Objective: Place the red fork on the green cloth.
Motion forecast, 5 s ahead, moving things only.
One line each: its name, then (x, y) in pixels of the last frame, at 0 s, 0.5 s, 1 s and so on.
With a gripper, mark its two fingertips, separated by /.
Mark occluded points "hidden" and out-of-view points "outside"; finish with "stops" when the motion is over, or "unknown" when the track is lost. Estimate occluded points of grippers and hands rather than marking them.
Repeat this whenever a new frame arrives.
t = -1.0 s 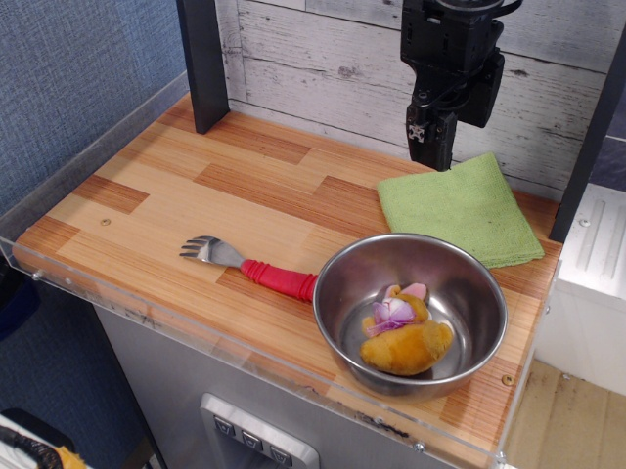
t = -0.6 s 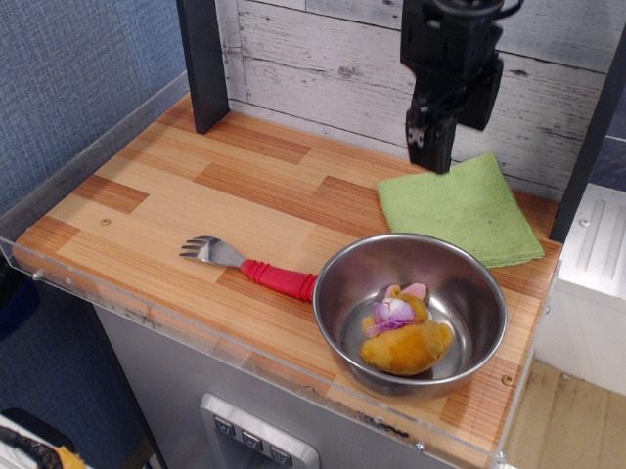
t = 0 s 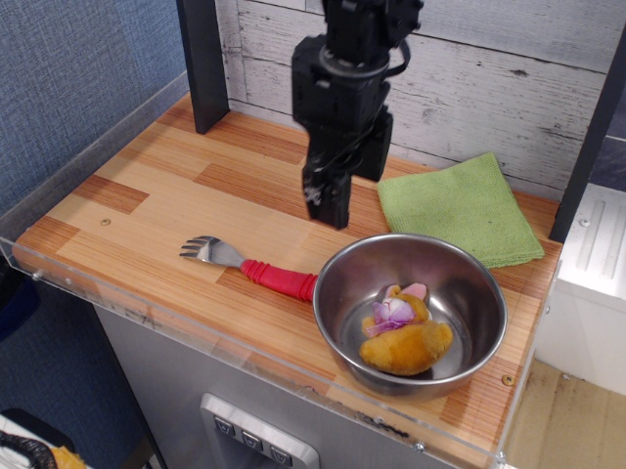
red-handled fork: (262, 271) (262, 271) (262, 271) (262, 270) (259, 266) (253, 263) (245, 214) (339, 159) (398, 159) (429, 182) (439, 203)
black robot gripper: (331, 223)/(369, 177) (298, 262)/(336, 215) (277, 302)/(314, 253) (285, 306)/(315, 264) (295, 292)/(308, 273) (290, 289)/(303, 270) (286, 236)/(298, 217) (379, 182)/(390, 164) (438, 185)/(449, 166) (466, 210)/(476, 192) (474, 232)/(483, 214)

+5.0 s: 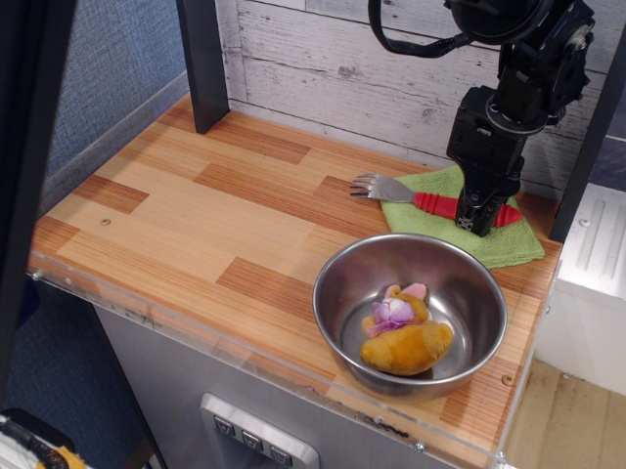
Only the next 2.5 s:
red-handled fork: (439, 203) (431, 209) stops
green cloth: (459, 213) (451, 222) (447, 226) stops
black robot gripper: (474, 232)/(483, 214) (458, 242)/(482, 202) (454, 238)/(483, 194) (453, 186)/(481, 140) (441, 141)/(458, 108) (436, 123)/(449, 95)

